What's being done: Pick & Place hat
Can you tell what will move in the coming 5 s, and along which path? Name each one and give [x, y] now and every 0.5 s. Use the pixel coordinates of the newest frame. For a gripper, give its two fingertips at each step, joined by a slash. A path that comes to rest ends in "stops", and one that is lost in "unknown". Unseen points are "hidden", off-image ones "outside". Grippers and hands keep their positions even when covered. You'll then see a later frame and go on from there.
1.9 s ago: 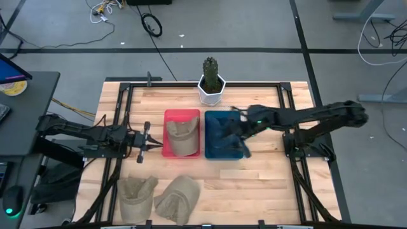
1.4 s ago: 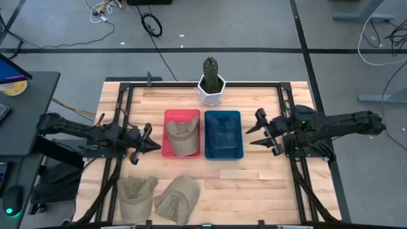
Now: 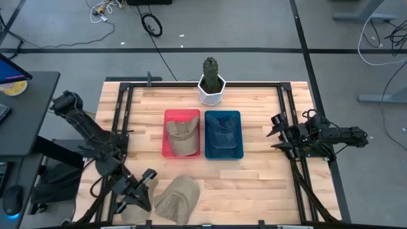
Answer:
khaki baseball cap: [137, 200] [137, 200] [137, 200] [137, 200] [137, 200] [137, 200] [137, 200] [137, 200] [137, 200] [138, 197] [137, 189]
robot's left gripper: [150, 210]/[149, 211] [159, 211]/[158, 212] [152, 202]/[152, 204] [153, 206]/[153, 208] [137, 212]/[137, 213] [137, 209]/[137, 211] [134, 201]/[135, 211] [134, 194]/[136, 206] [134, 195]/[136, 206] [135, 200]/[136, 201] [131, 191]/[131, 191]
robot's right gripper: [271, 146]/[267, 136] [260, 148]/[256, 139] stops

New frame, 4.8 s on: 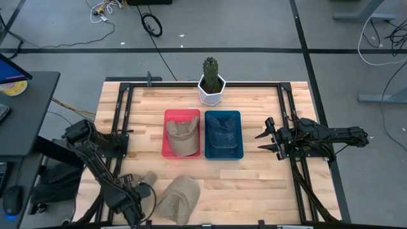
khaki baseball cap: [137, 195] [135, 181] [163, 167] [184, 139] [185, 136] [183, 137] stops
robot's left gripper: [134, 198]/[134, 198] [137, 185]/[137, 185] [161, 171]/[161, 171] [182, 142]/[182, 142] [182, 144]/[182, 144] [183, 140]/[183, 140] [183, 143]/[183, 143] [183, 143]/[183, 144] [183, 142]/[183, 145] [183, 144]/[184, 150] [182, 168]/[180, 175]

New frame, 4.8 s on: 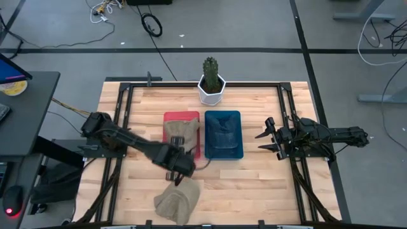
khaki baseball cap: [178, 200] [178, 200] [178, 200] [178, 196] [179, 179] [180, 162] [181, 146] [181, 136] stops
robot's left gripper: [182, 154]/[181, 161] [182, 186]/[179, 193] [185, 193]/[182, 198] [184, 195]/[184, 195] [183, 177]/[183, 177] [183, 139]/[183, 139] [188, 123]/[188, 123] [185, 124]/[185, 124] [183, 128]/[183, 128] [183, 124]/[183, 126] [184, 120]/[185, 122]

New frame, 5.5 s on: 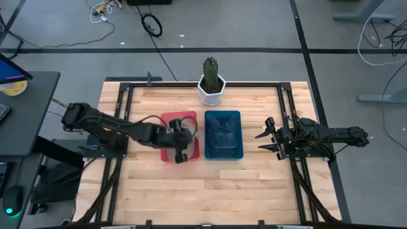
robot's left gripper: [191, 139]/[191, 141] [191, 149]/[191, 152] [173, 140]/[172, 142] [157, 135]/[156, 138] [146, 131]/[146, 134] [148, 132]/[148, 135] [150, 133]/[149, 136] [153, 135]/[153, 137] [157, 141]/[156, 143] [157, 147]/[156, 150] [157, 144]/[157, 147]

